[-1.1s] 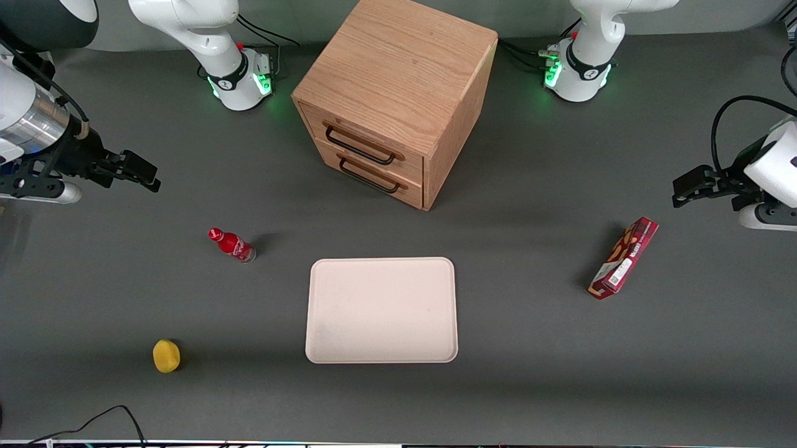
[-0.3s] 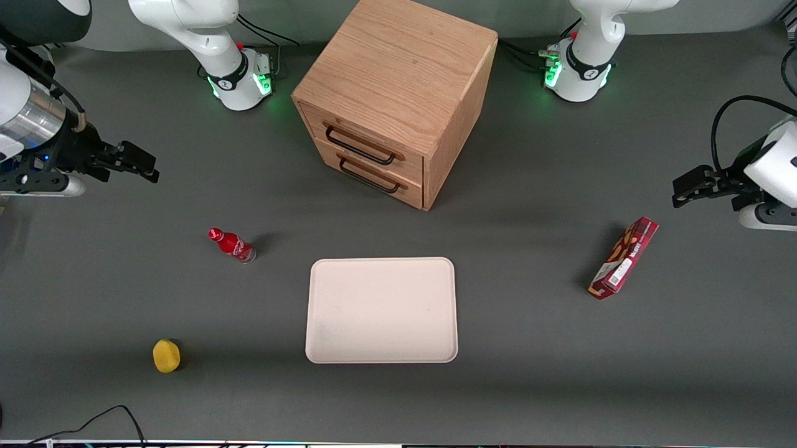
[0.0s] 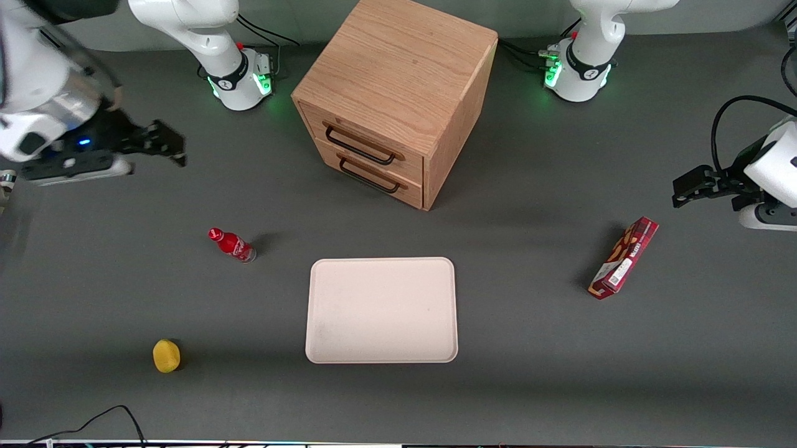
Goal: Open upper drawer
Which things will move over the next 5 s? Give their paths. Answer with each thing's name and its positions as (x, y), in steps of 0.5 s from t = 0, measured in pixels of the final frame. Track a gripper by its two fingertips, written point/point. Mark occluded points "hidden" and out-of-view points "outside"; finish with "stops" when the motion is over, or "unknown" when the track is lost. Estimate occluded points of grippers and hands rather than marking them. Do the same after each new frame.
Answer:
wooden upper drawer with black handle: (385, 102) (385, 102) (385, 102) (385, 102) (385, 102) (380, 111) (372, 127) (364, 142) (348, 168) (333, 194) (333, 194)
gripper: (136, 170)/(184, 163) (243, 145)/(283, 117) (299, 174)/(318, 135) (335, 184)/(351, 148) (347, 182)/(363, 148) (350, 183)/(367, 150) (338, 196)/(356, 163) (319, 228)/(338, 195) (300, 259)/(317, 224) (269, 288)/(284, 250) (241, 281)/(265, 242)

